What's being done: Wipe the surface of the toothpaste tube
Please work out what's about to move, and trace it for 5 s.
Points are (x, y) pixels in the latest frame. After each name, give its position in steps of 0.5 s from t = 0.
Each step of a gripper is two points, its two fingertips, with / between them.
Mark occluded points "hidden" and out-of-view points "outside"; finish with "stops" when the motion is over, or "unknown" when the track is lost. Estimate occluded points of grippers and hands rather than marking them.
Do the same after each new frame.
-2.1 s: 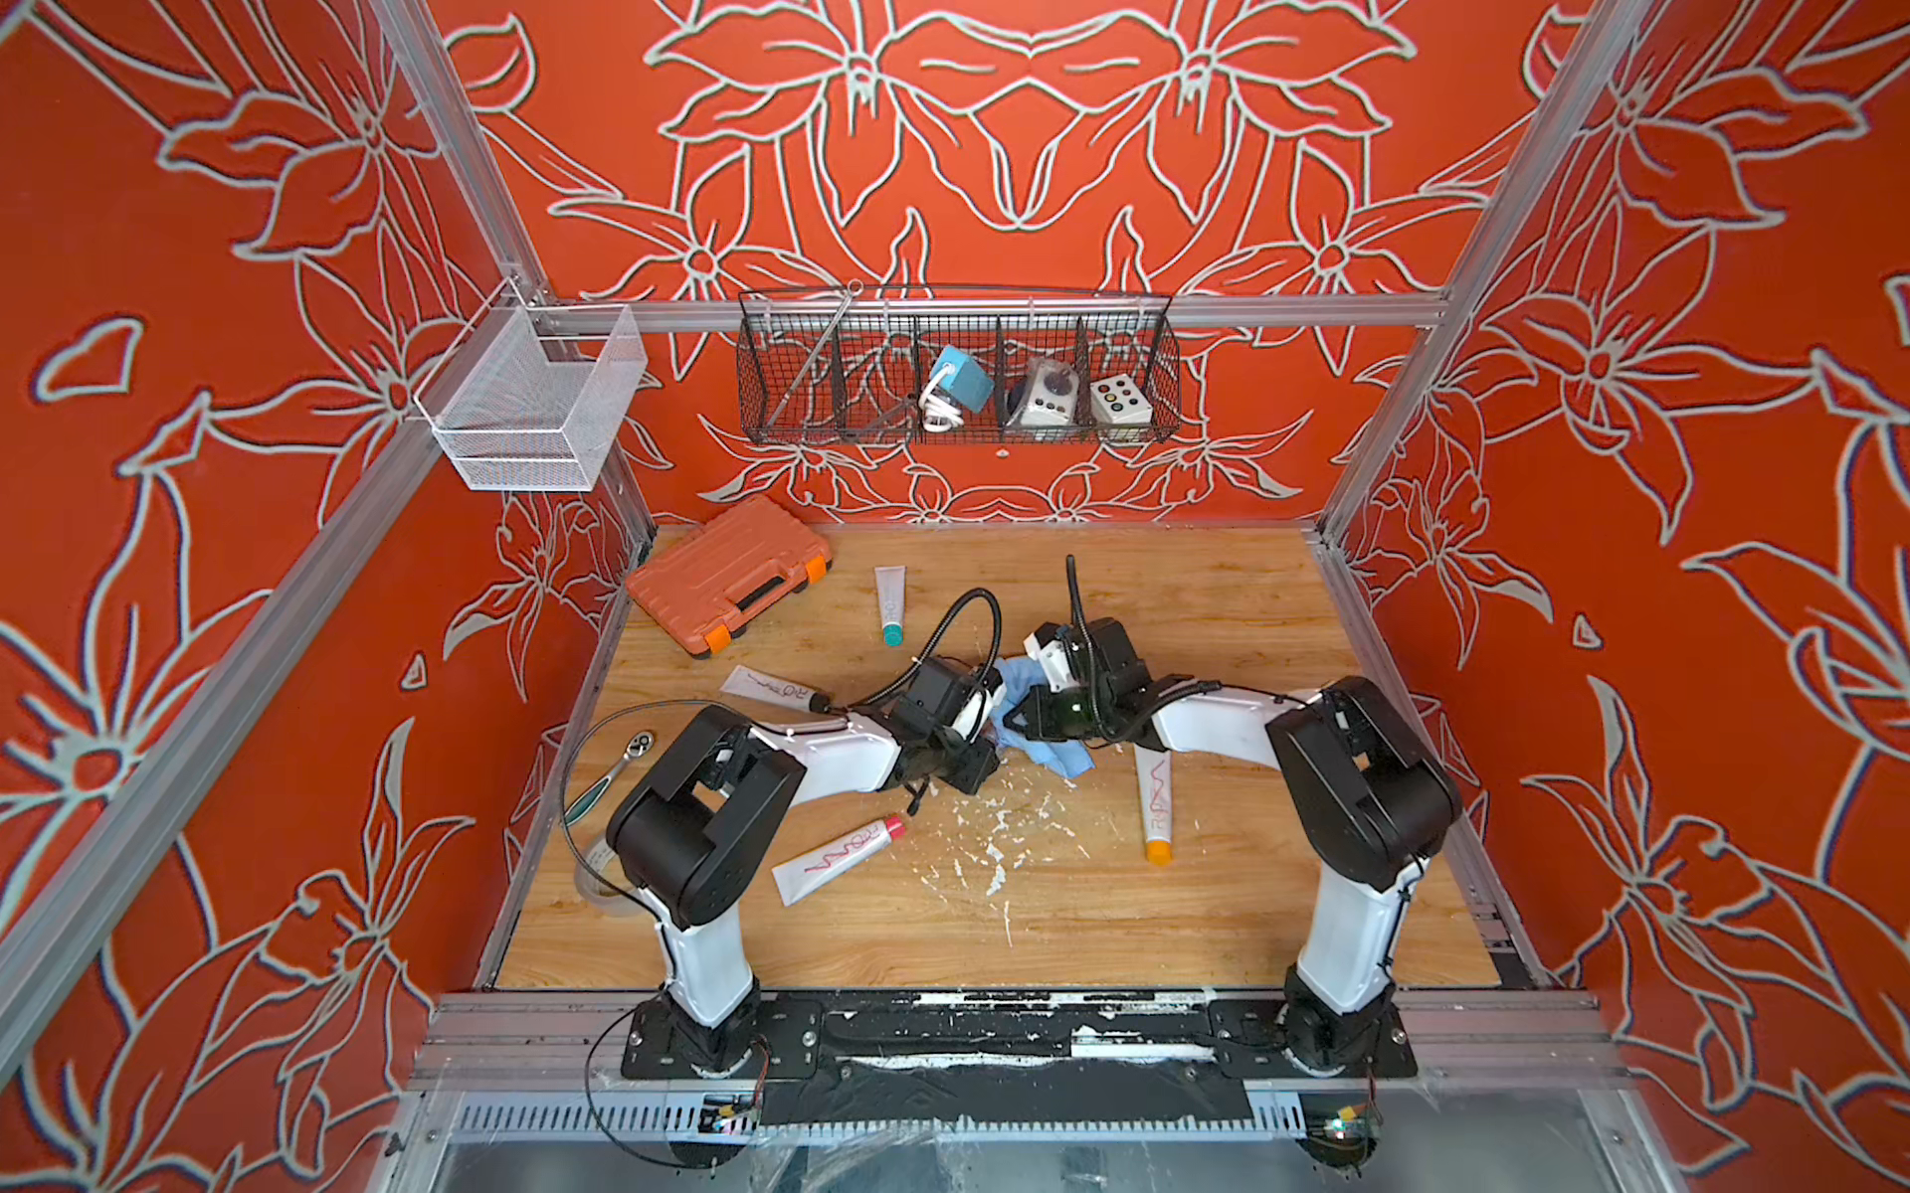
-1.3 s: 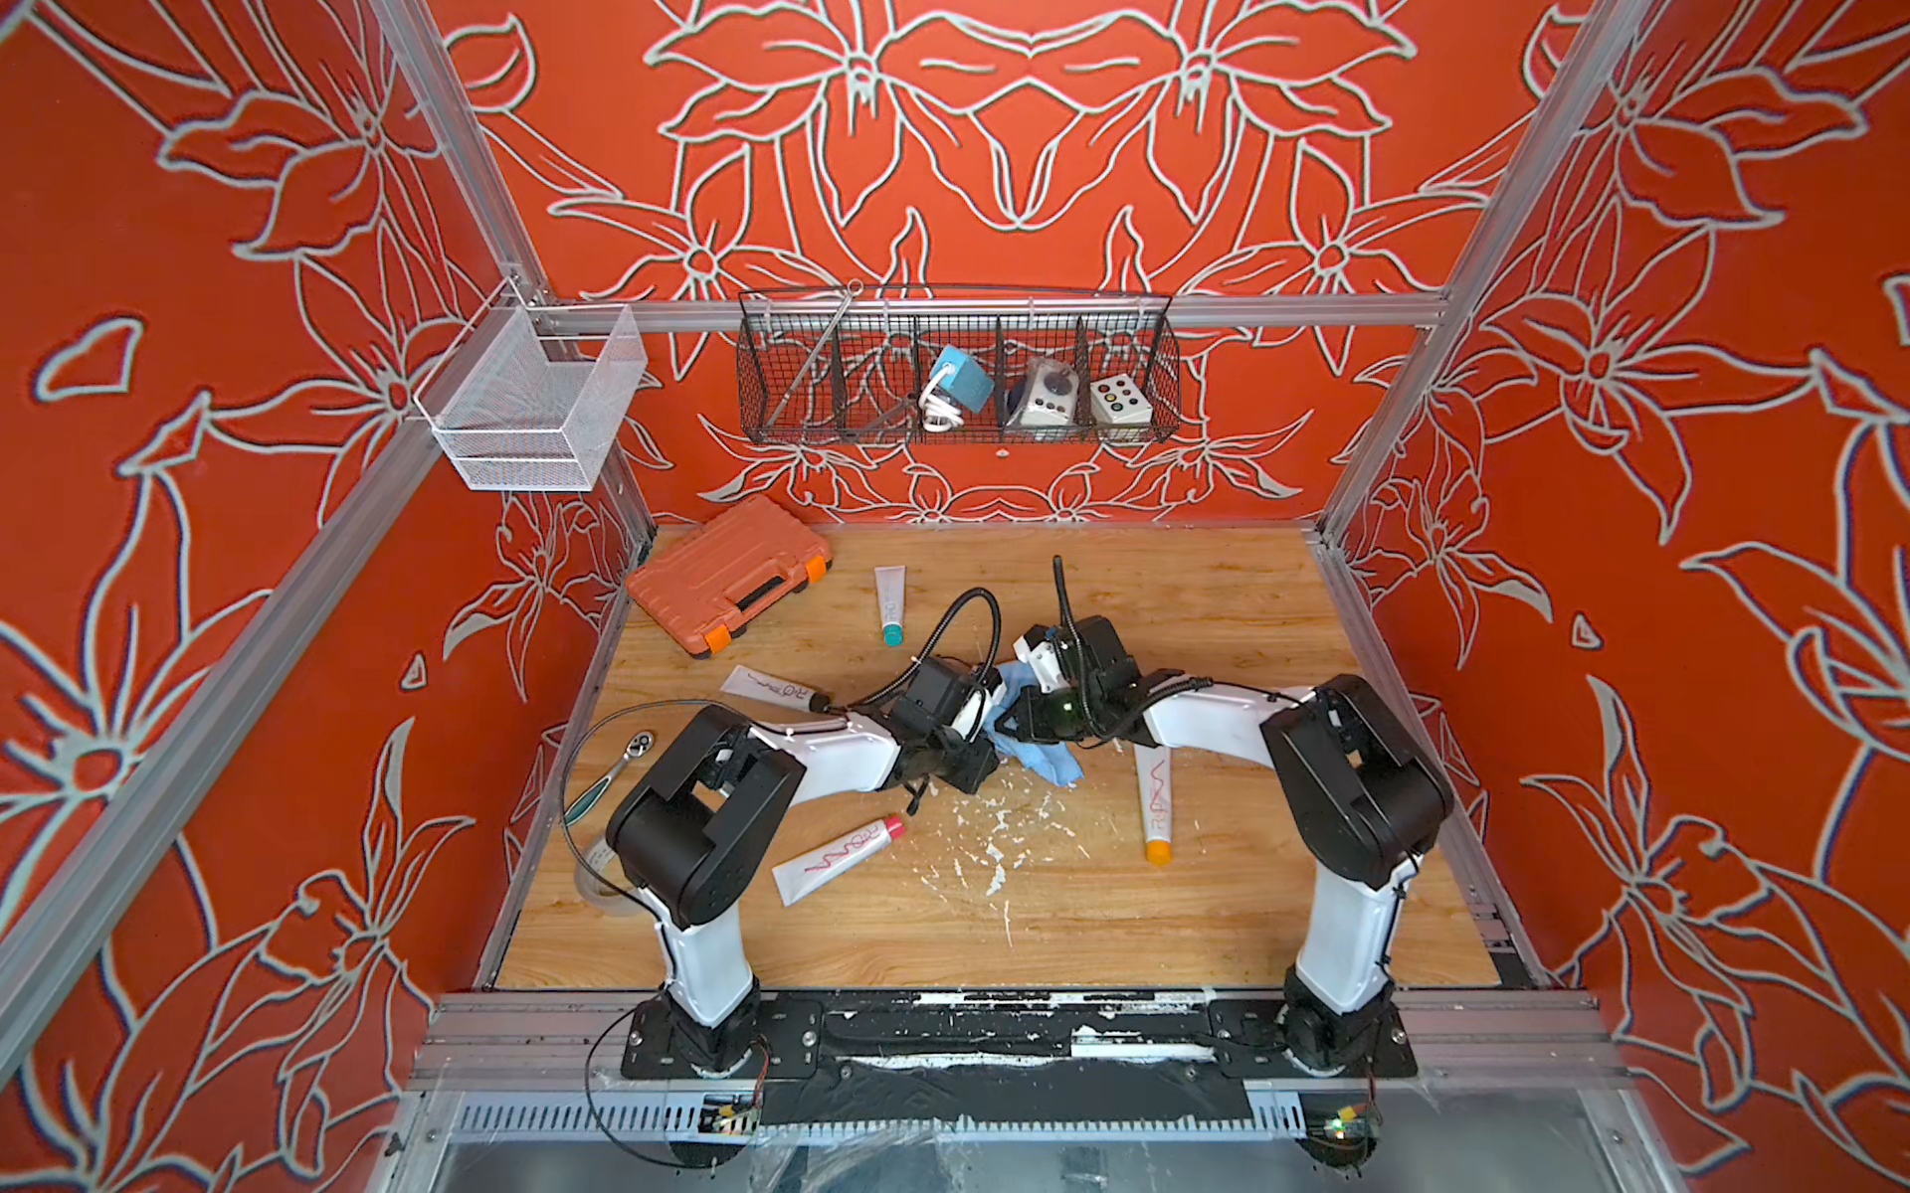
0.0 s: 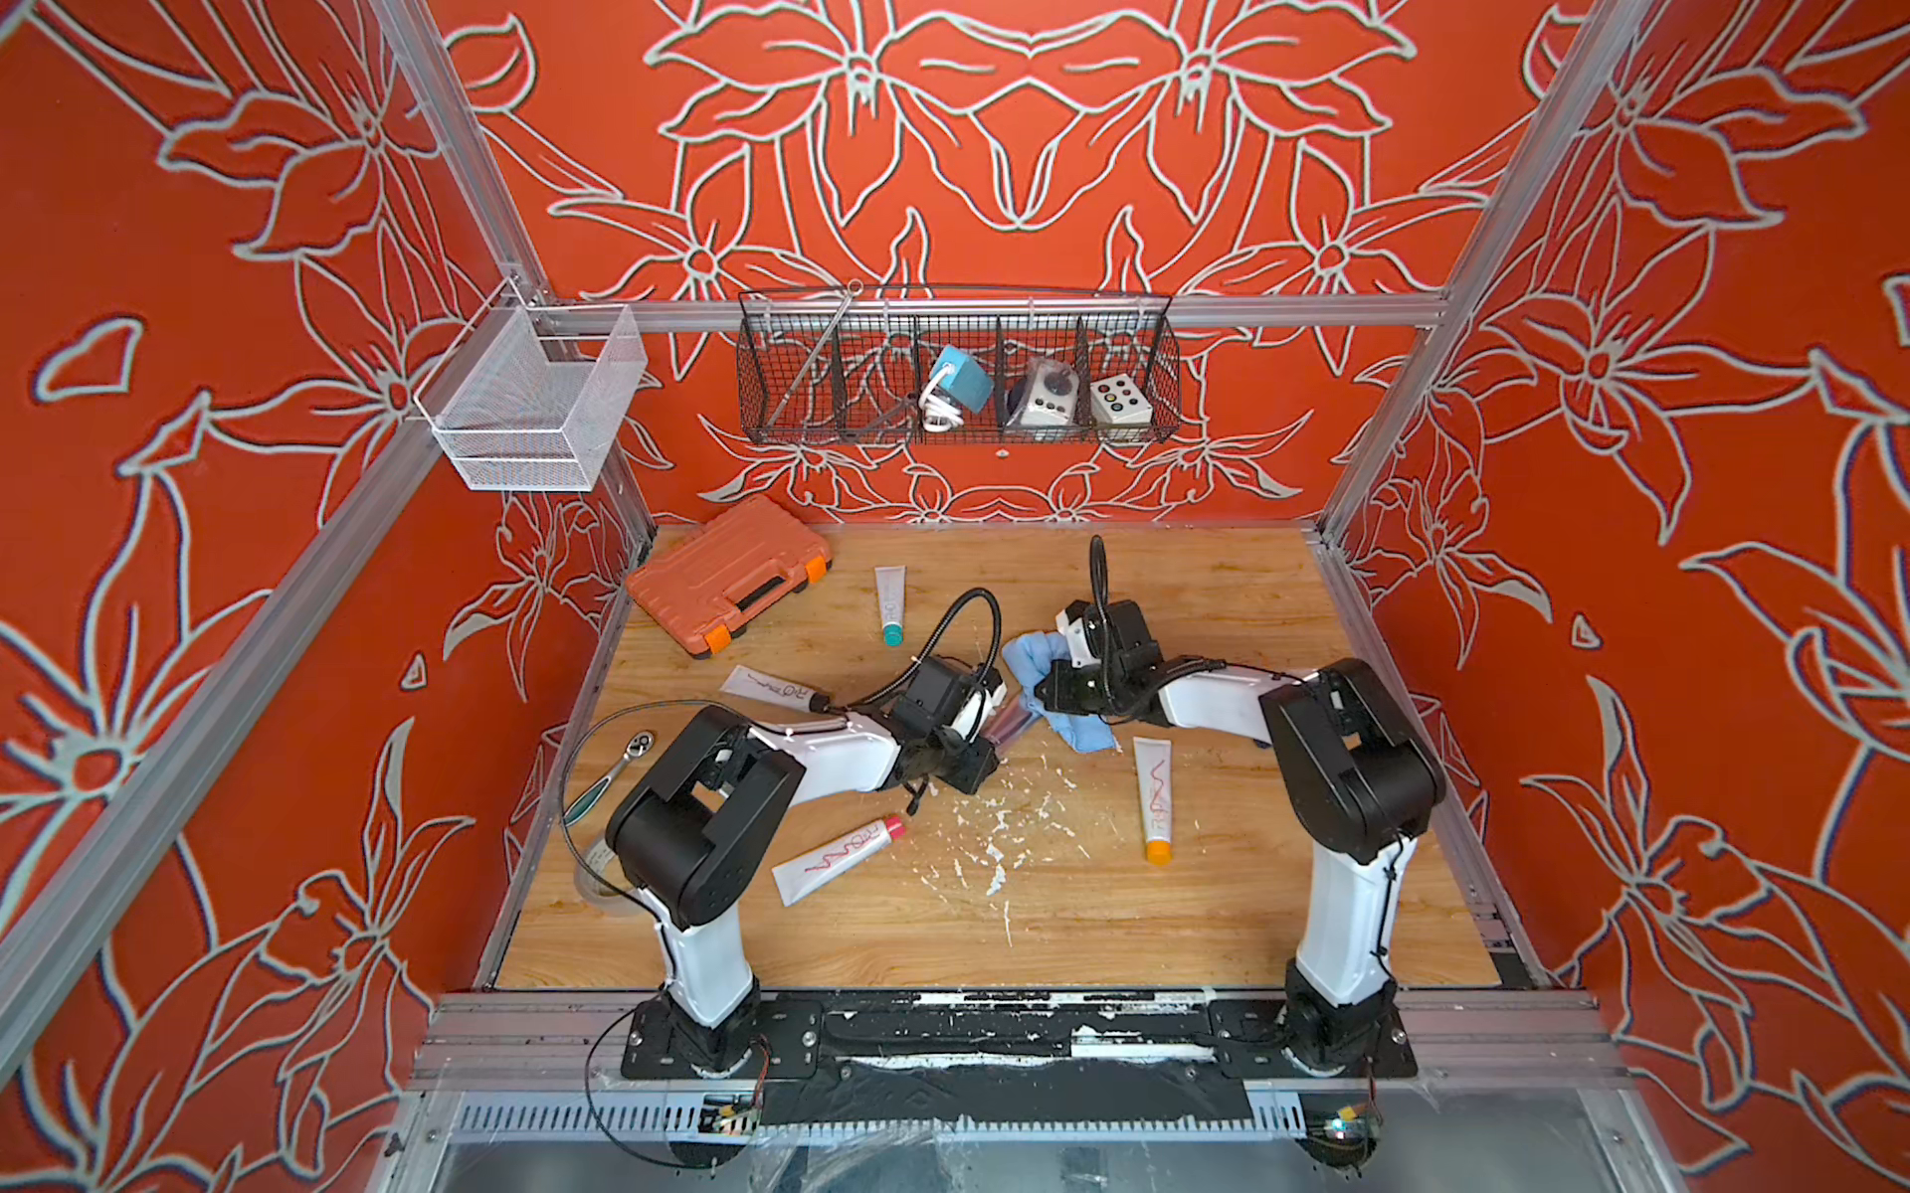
blue cloth: (1059, 692) (1033, 728) (1027, 734) (1036, 720) (1046, 707) (1050, 702) (1050, 705) (1034, 725) (1026, 732) (1032, 721) (1038, 710)
robot's right gripper: (1035, 695)/(1036, 696) (999, 730)/(1001, 730) (994, 737)/(996, 737) (996, 729)/(997, 729) (1031, 703)/(1033, 704) (1042, 695)/(1044, 695) (1033, 699)/(1035, 699) (994, 730)/(996, 730) (990, 737)/(992, 737) (997, 727)/(999, 727) (1020, 705)/(1022, 705)

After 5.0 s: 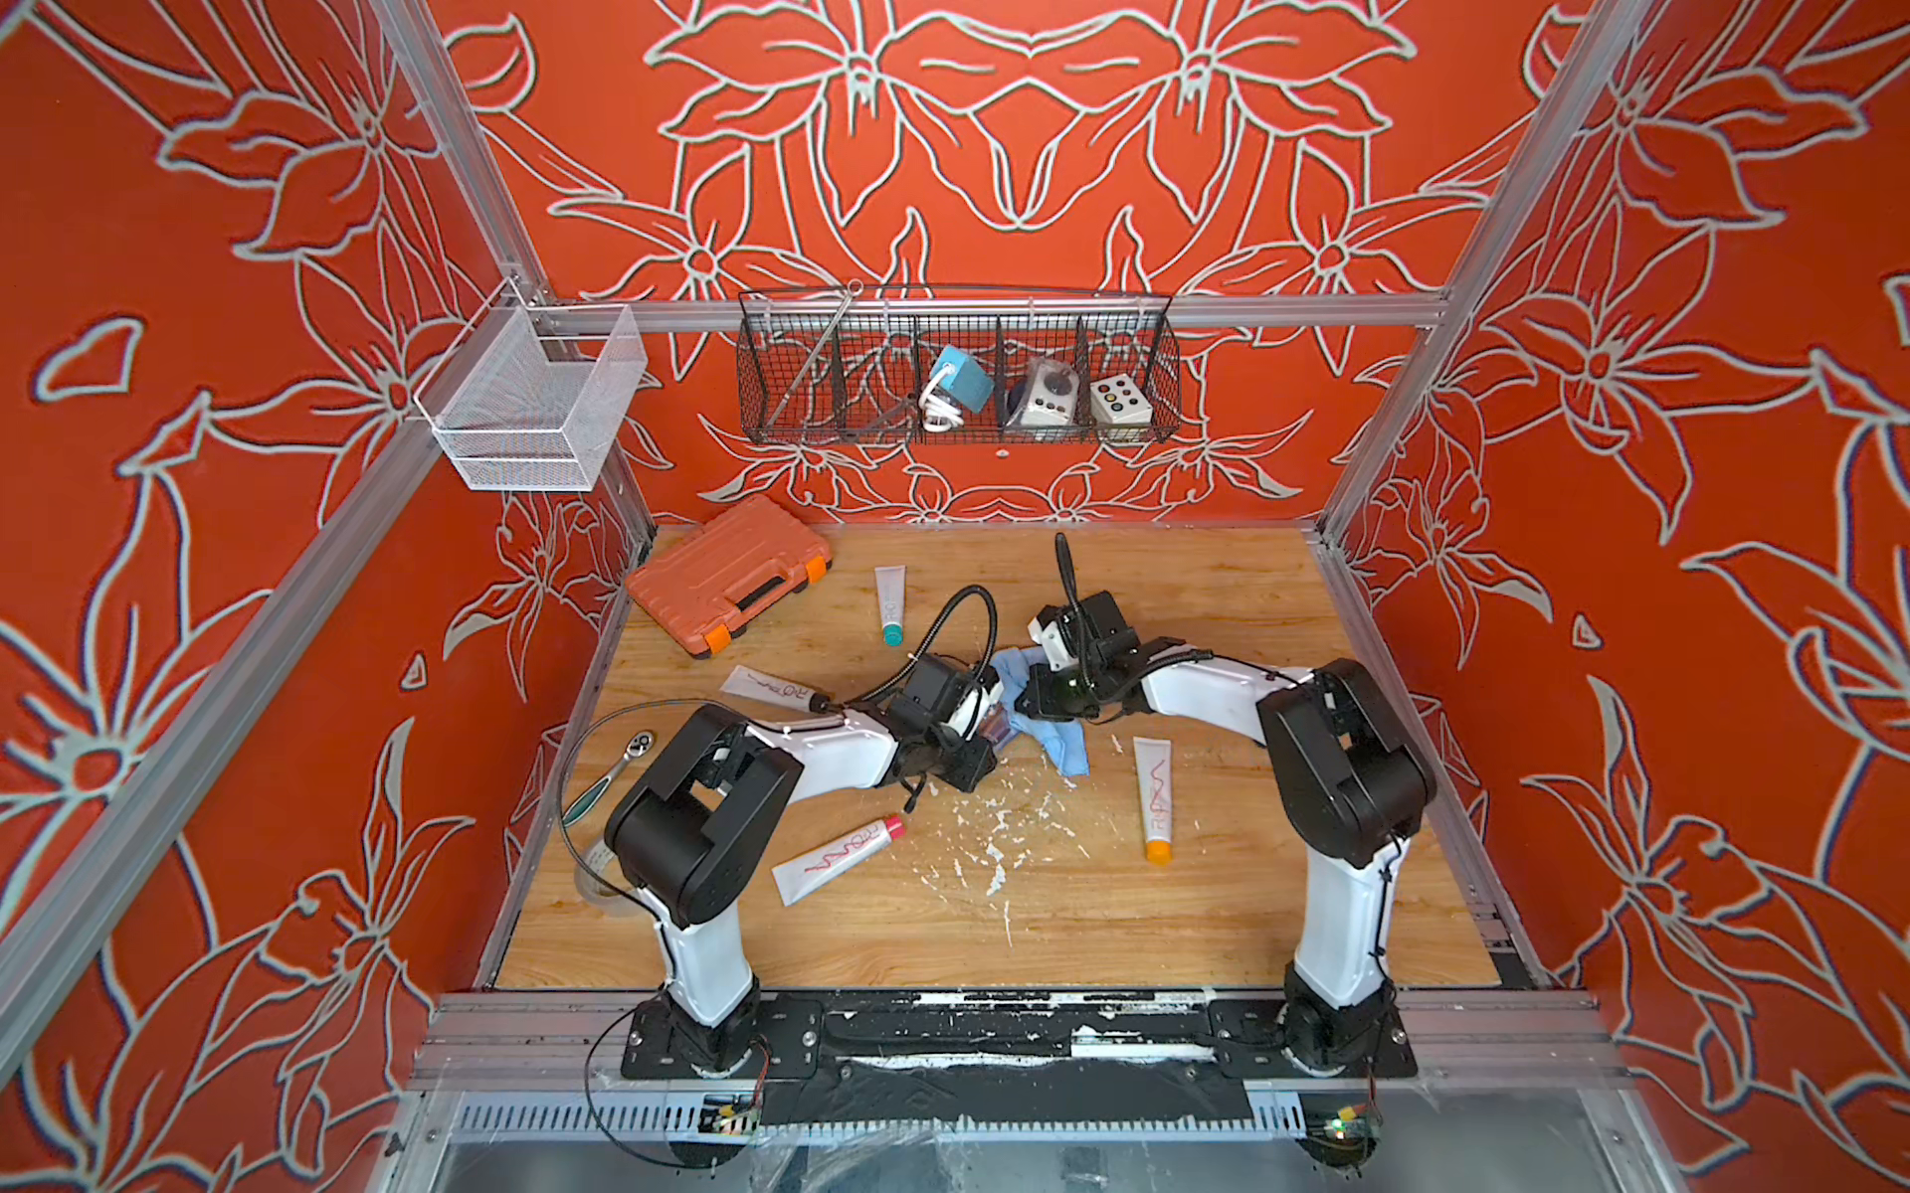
blue cloth: (1038, 710) (1060, 699) (1072, 677) (1107, 685) (1144, 714) (1157, 730) (1158, 734) (1156, 736) (1153, 744) stops
dark pink tube: (1006, 716) (1008, 718) (1002, 710) (984, 663) hidden hidden hidden (931, 608) stops
robot's left gripper: (977, 756)/(994, 765) (980, 755)/(997, 764) (974, 751)/(991, 759) (965, 697)/(984, 701) (952, 653)/(971, 651) (932, 637)/(950, 632) (927, 628)/(960, 620) (885, 624)/(927, 610) (810, 685)/(856, 659) (790, 712)/(838, 681) (796, 715)/(838, 688)
robot's right gripper: (1020, 705)/(1022, 705) (1042, 692)/(1044, 693) (1065, 672)/(1067, 672) (1113, 651)/(1115, 651) (1158, 699)/(1160, 699) (1166, 708)/(1167, 708) (1165, 710)/(1167, 710) (1162, 711)/(1164, 711) (1158, 721)/(1160, 721) stops

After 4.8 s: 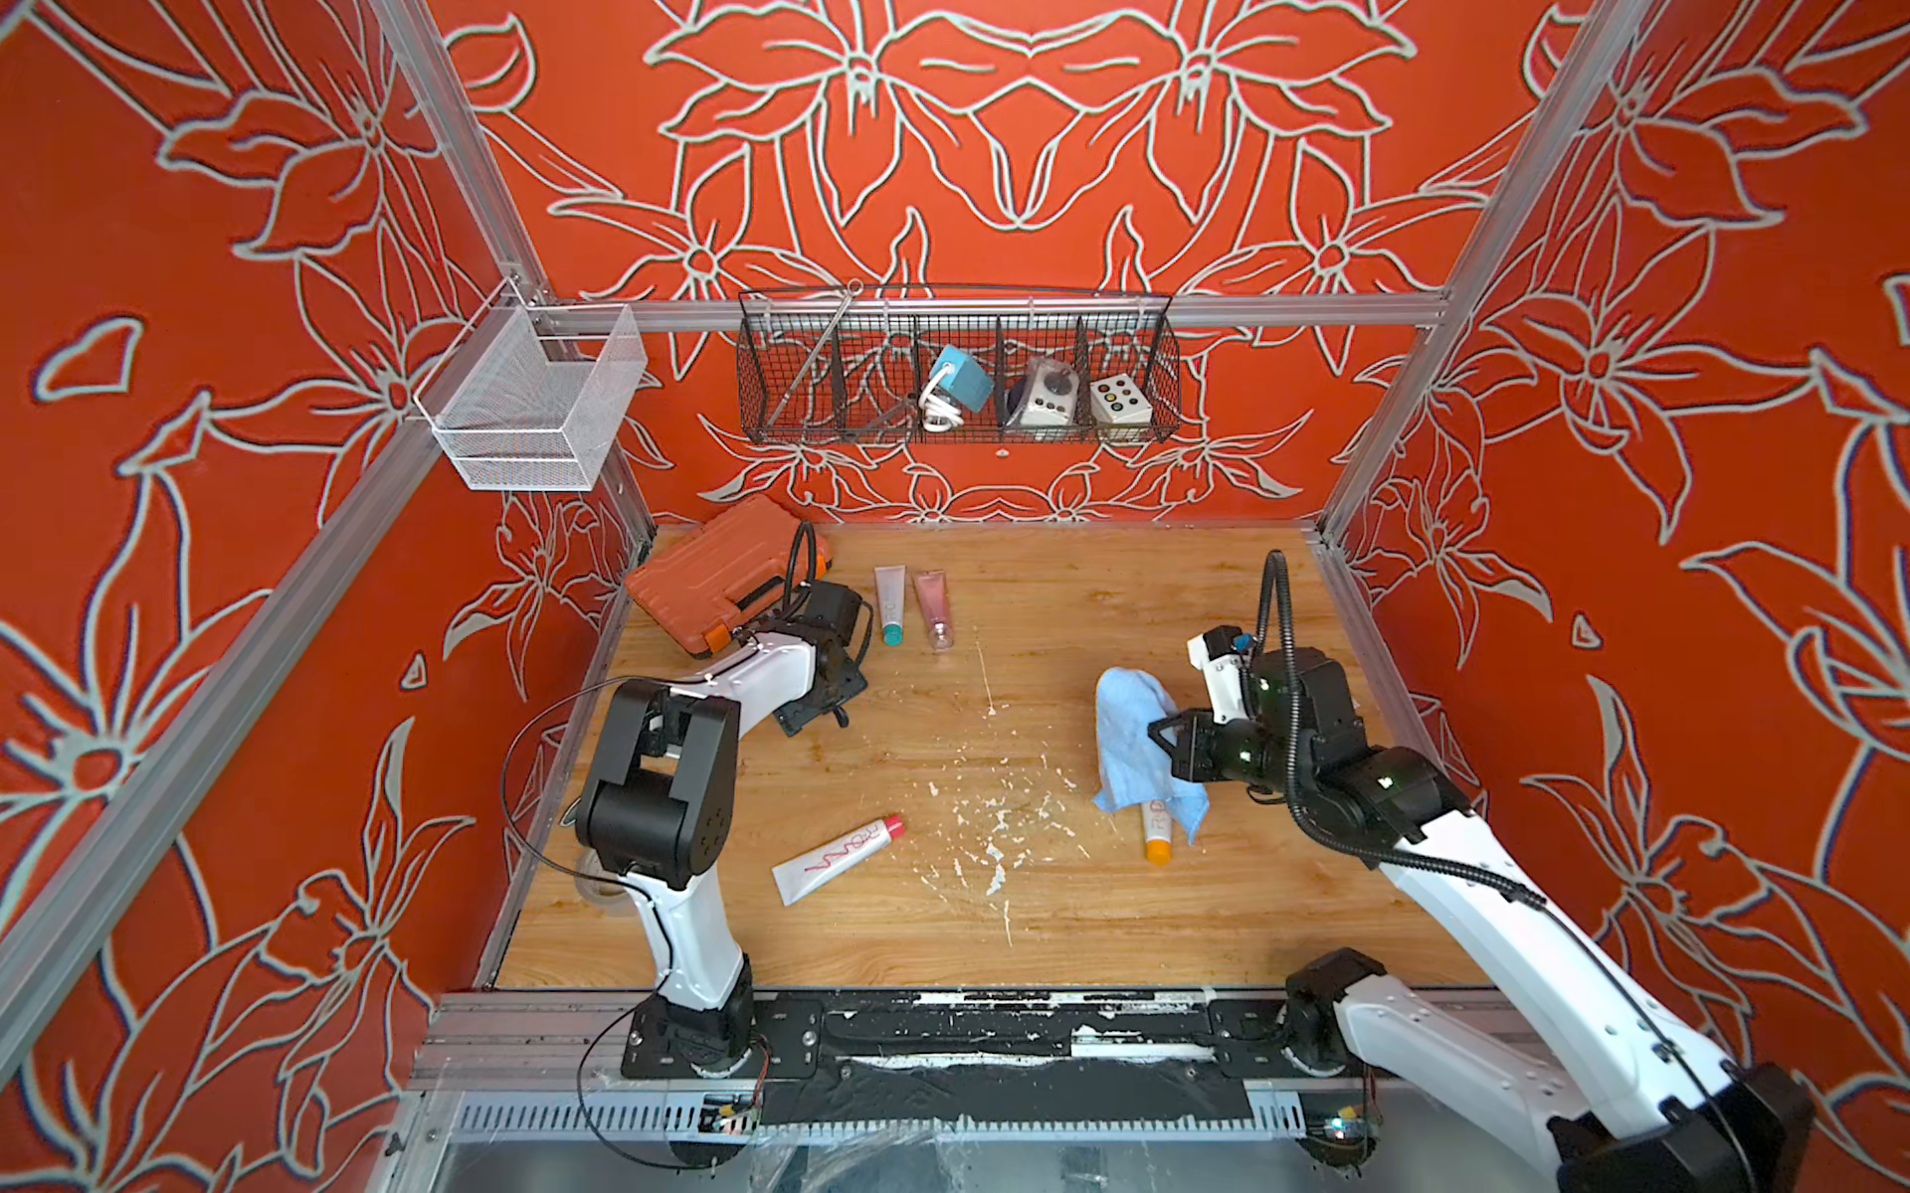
robot's left gripper: (794, 715)/(838, 687) (799, 718)/(835, 695) (804, 719)/(830, 703) (808, 722)/(825, 712) (840, 754)/(855, 747) (919, 788)/(936, 789) (992, 770)/(1007, 776) (994, 736)/(1020, 750) (975, 740)/(1010, 759) (985, 743)/(1005, 756) (992, 747)/(1006, 757)

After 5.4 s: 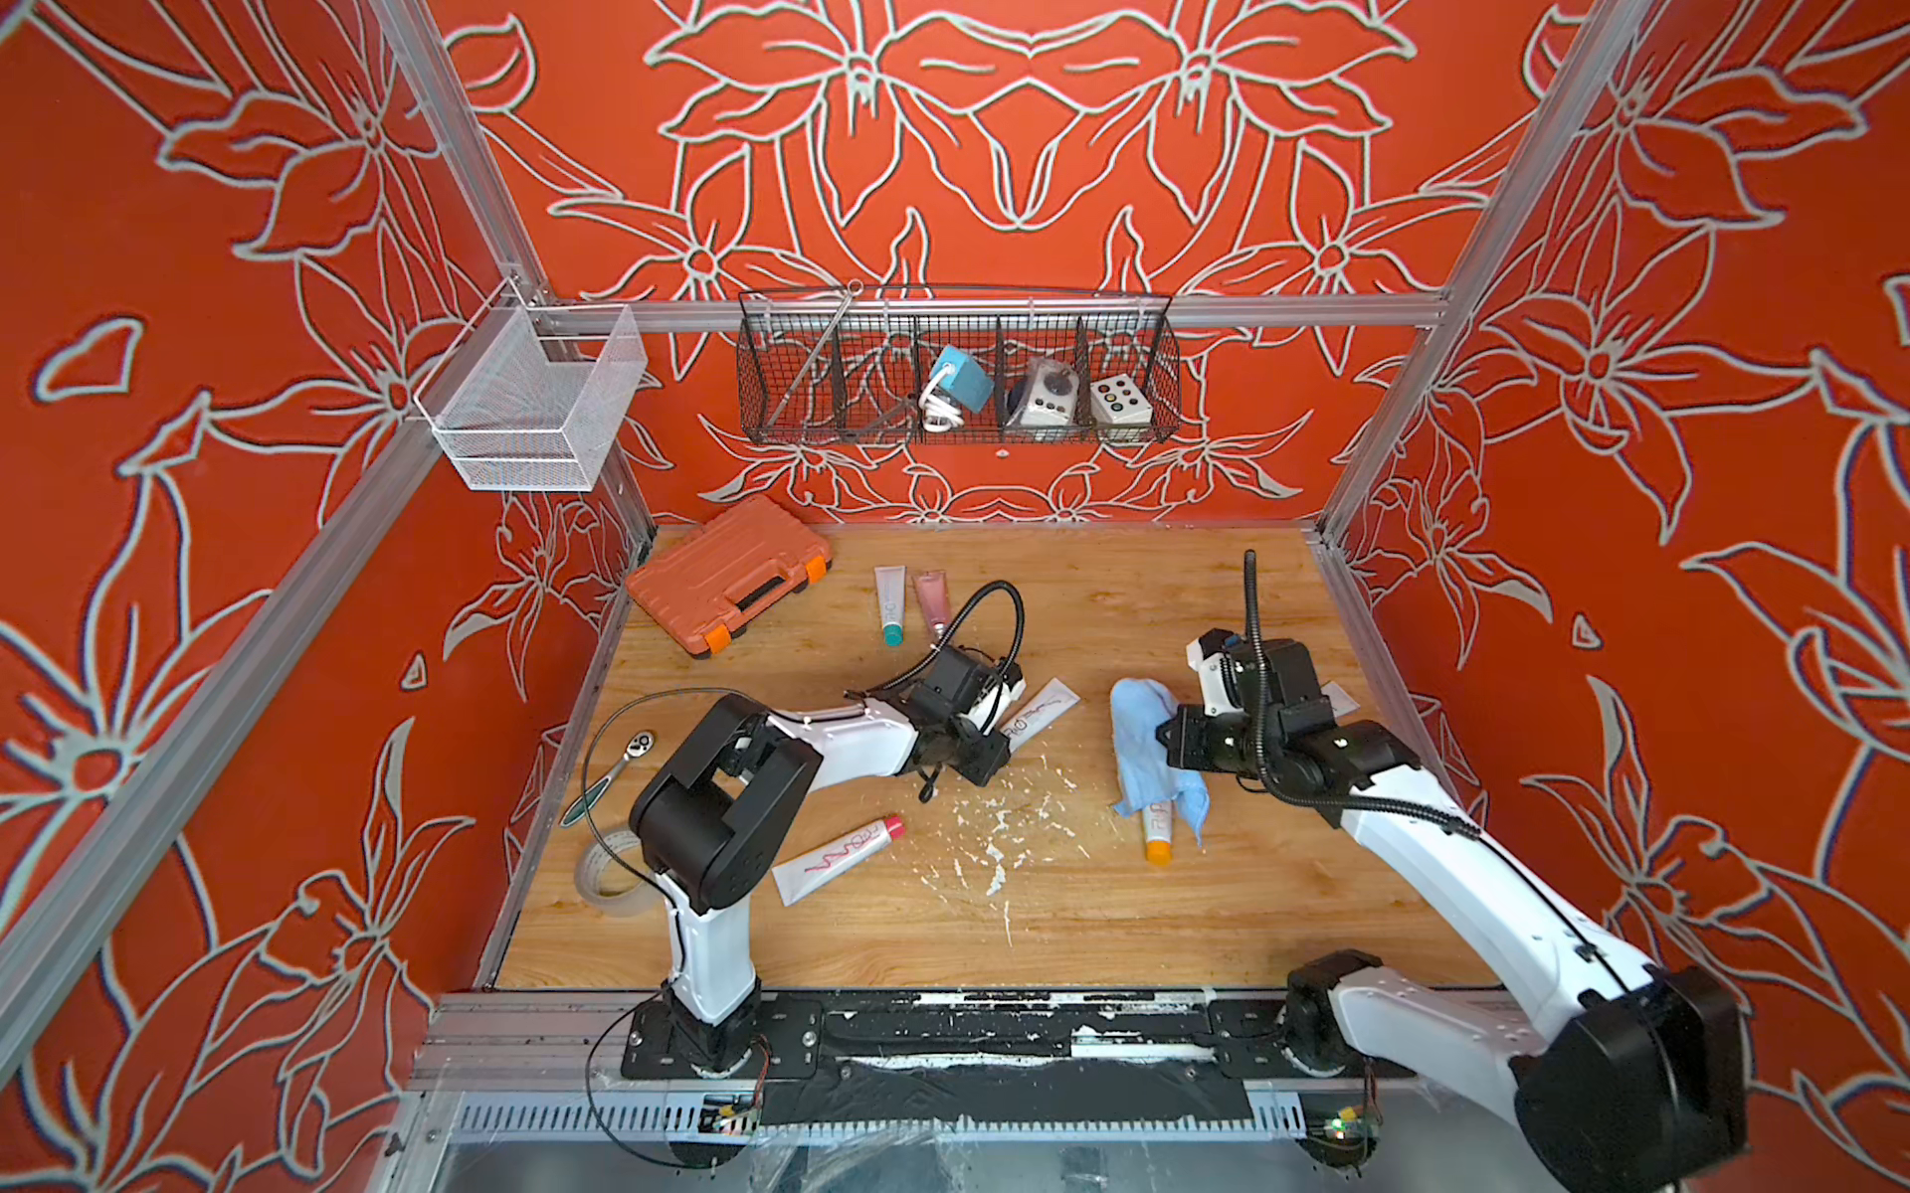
blue cloth: (1155, 755) (1145, 744) (1122, 721) (1099, 703) (1086, 710) (1065, 722) (1044, 733) (1033, 740) (1042, 734) (1063, 713) (1077, 704)
robot's right gripper: (1159, 732)/(1162, 732) (1151, 727)/(1154, 727) (1125, 697)/(1127, 697) (1079, 681)/(1081, 681) (1058, 687)/(1060, 687) (1044, 693)/(1046, 693) (1018, 716)/(1020, 716) (1006, 730)/(1007, 730) (1015, 724)/(1016, 724) (1046, 699)/(1047, 699) (1057, 693)/(1059, 693)

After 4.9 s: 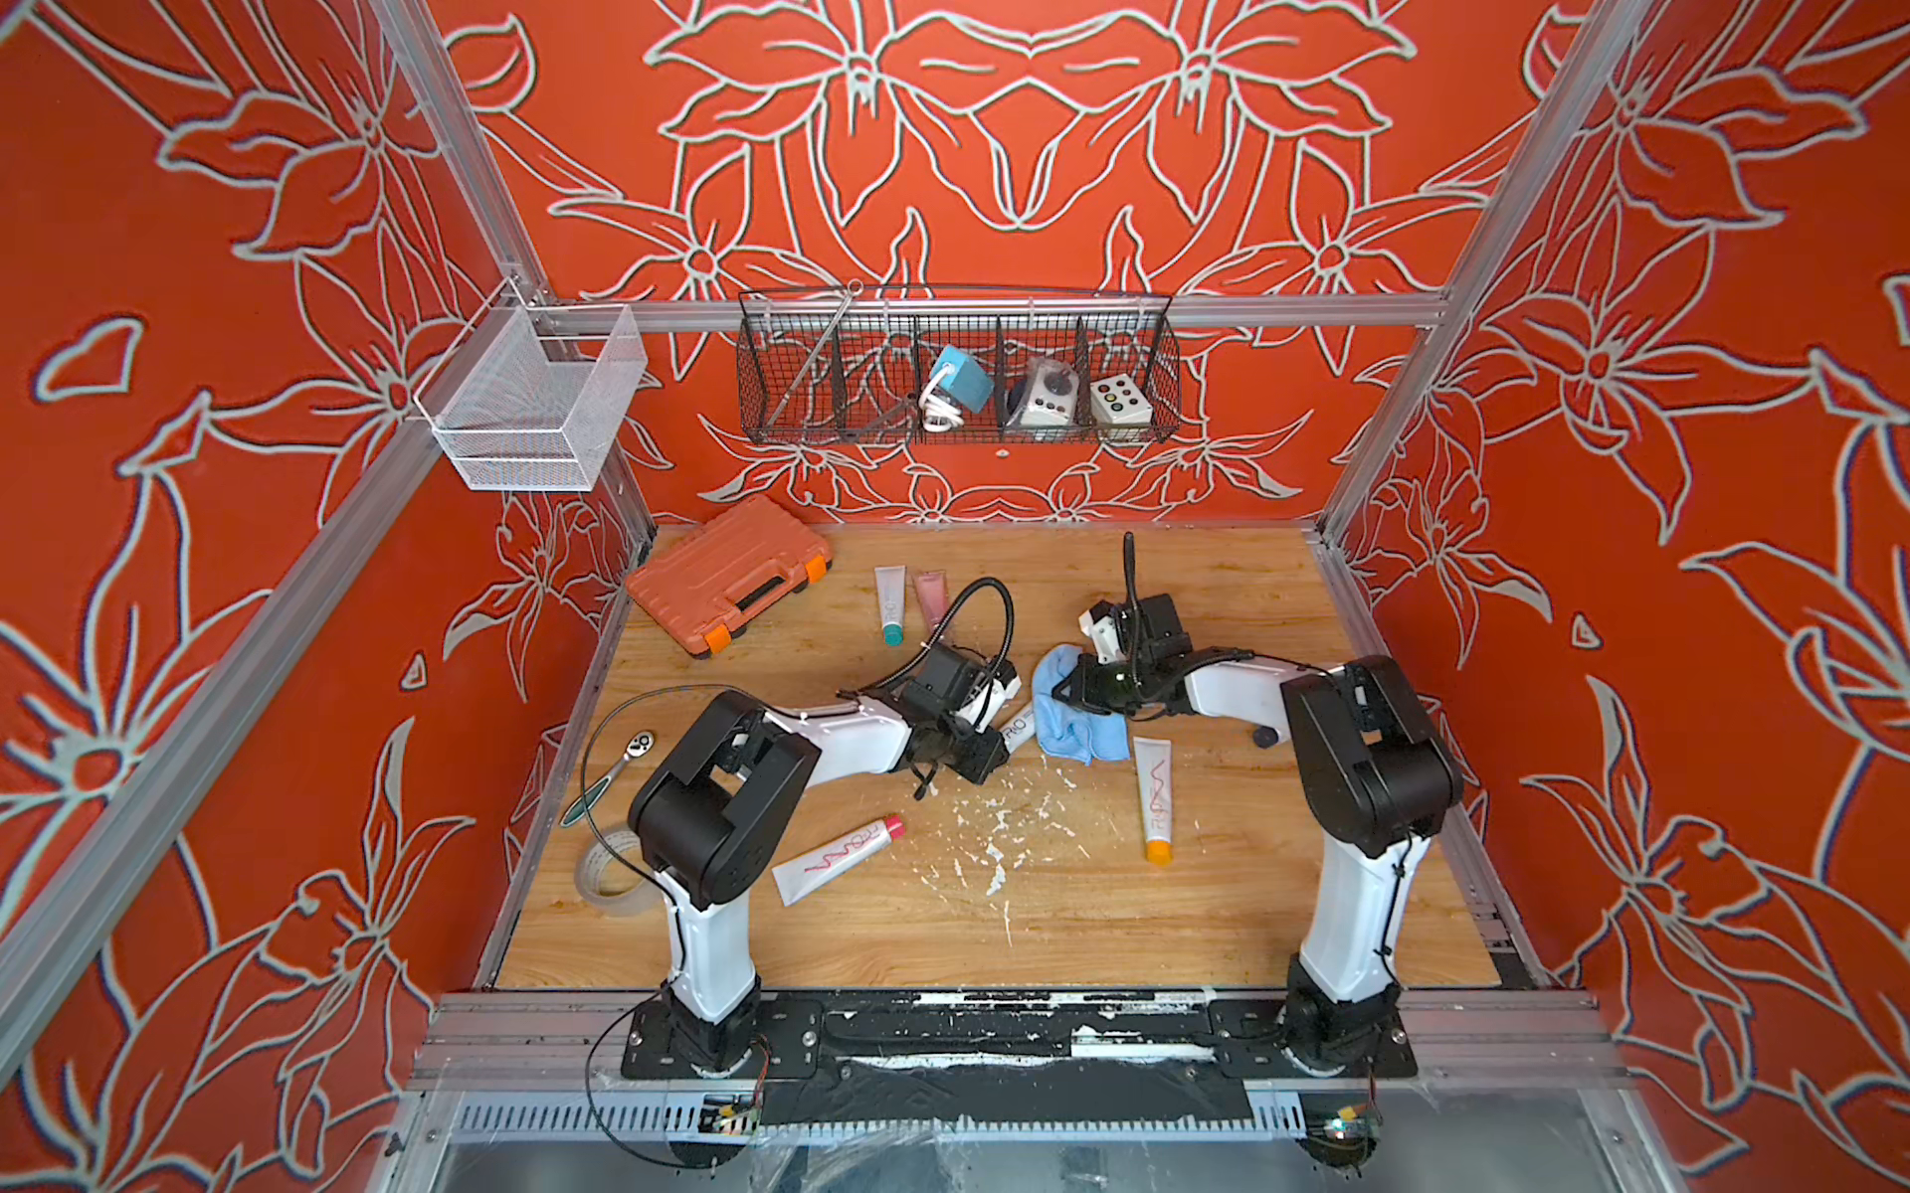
blue cloth: (1077, 704) (1077, 704) (1058, 729) (1047, 743) (1051, 741) (1061, 734) (1073, 721) (1088, 708) (1091, 701) (1064, 712) (1042, 728)
robot's right gripper: (1058, 693)/(1059, 693) (1054, 696)/(1056, 697) (1035, 717)/(1036, 718) (1014, 738)/(1016, 738) (1016, 736)/(1017, 736) (1031, 724)/(1033, 724) (1049, 710)/(1051, 710) (1077, 687)/(1079, 688) (1064, 688)/(1066, 688) (1033, 700)/(1035, 700) (1000, 729)/(1002, 729)

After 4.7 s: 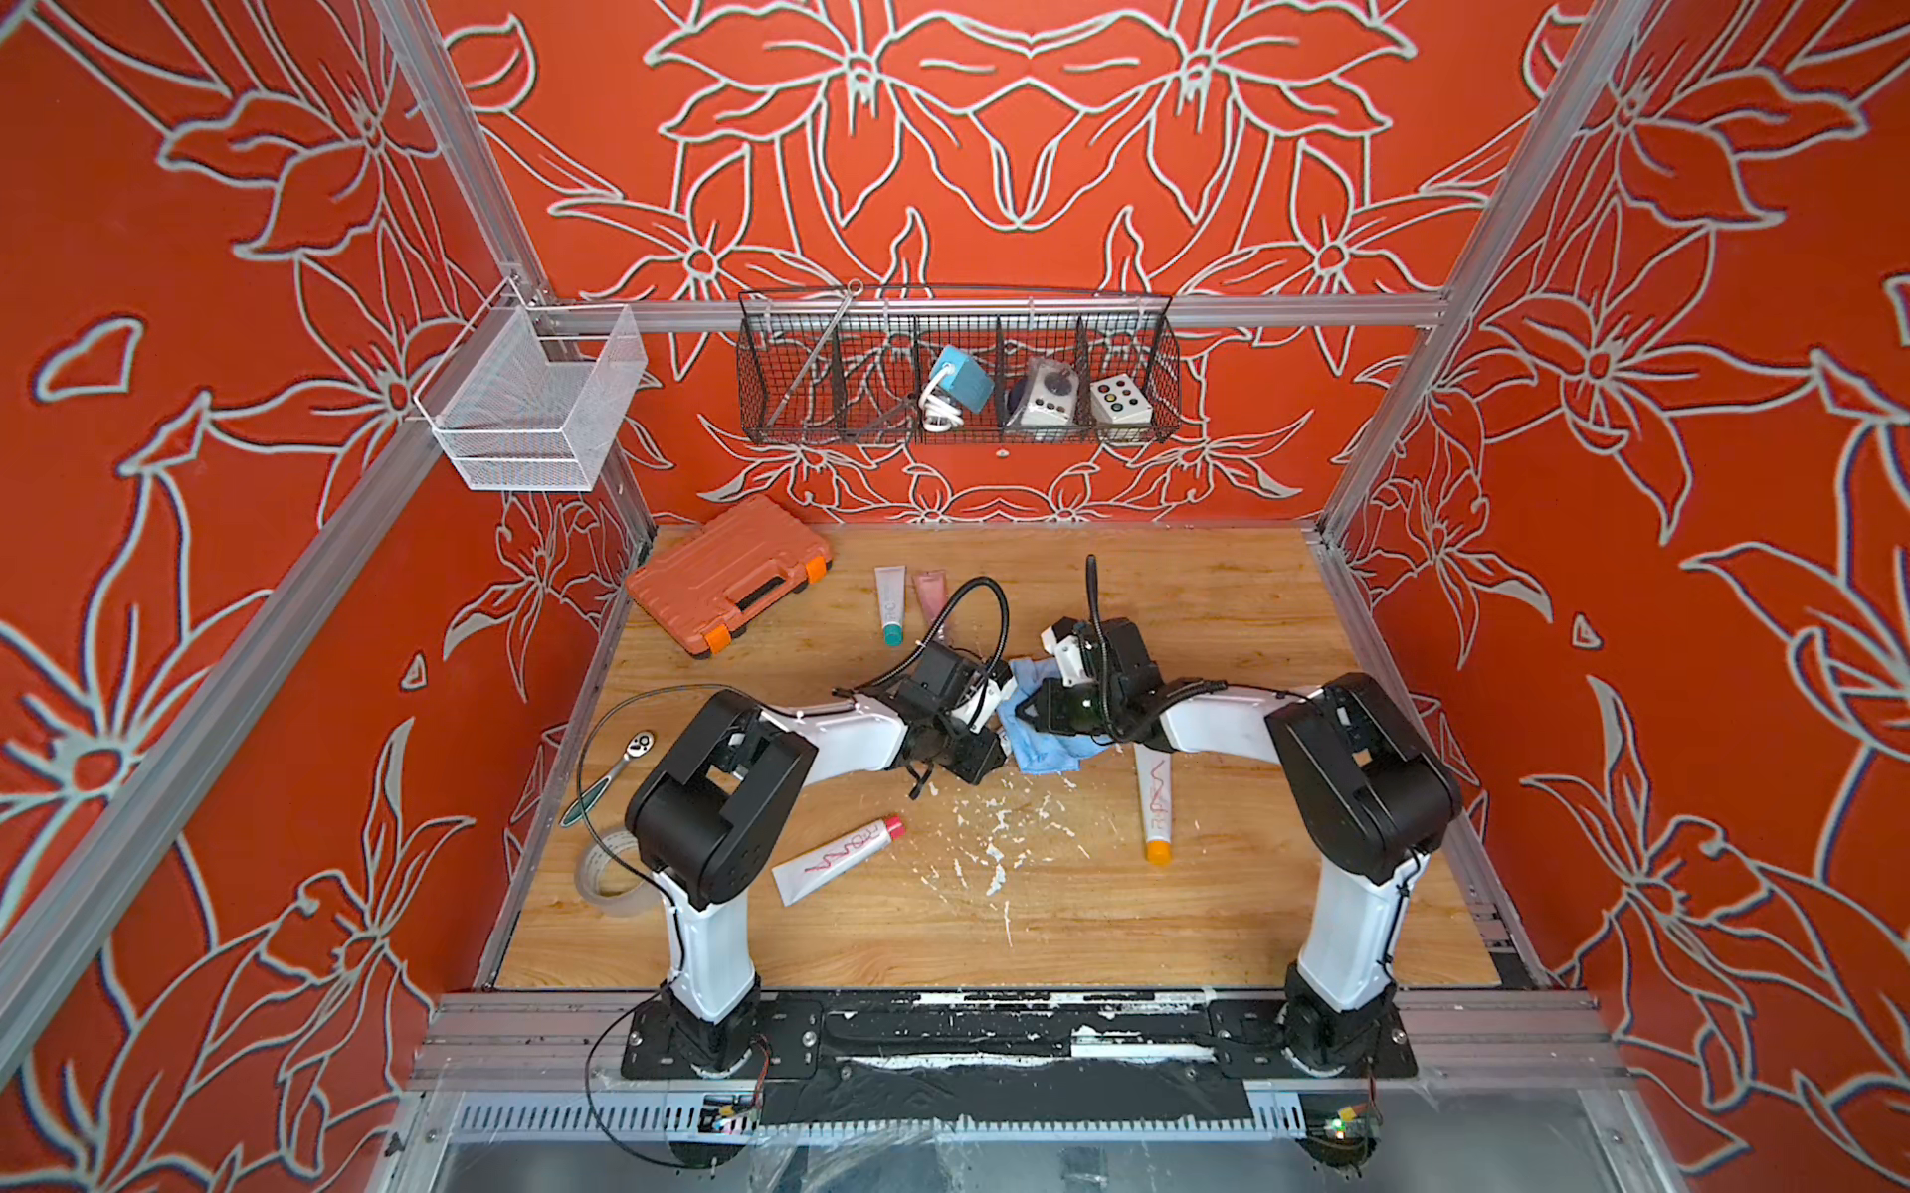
blue cloth: (1050, 719) (1036, 734) (1038, 731) (1050, 724) (1064, 715) (1078, 706) (1047, 733) (1060, 725) (1087, 707) (1117, 710) (1134, 717)
white tube with black cap: hidden hidden hidden hidden hidden (1030, 722) hidden hidden (1000, 647) hidden hidden
robot's left gripper: (991, 754)/(1003, 761) (991, 755)/(1003, 762) (992, 755)/(1003, 762) (993, 754)/(1004, 761) (993, 753)/(1005, 760) (993, 753)/(1004, 760) (991, 756)/(1003, 763) (980, 739)/(993, 744) (979, 687)/(994, 688) (980, 657)/(994, 655) (977, 644)/(990, 640)
robot's right gripper: (1016, 713)/(1017, 713) (999, 730)/(1001, 731) (1006, 725)/(1007, 725) (1037, 701)/(1039, 702) (1057, 690)/(1058, 690) (1054, 695)/(1056, 696) (1013, 725)/(1015, 725) (1028, 728)/(1029, 728) (1077, 688)/(1079, 688) (1121, 694)/(1124, 694) (1142, 699)/(1144, 699)

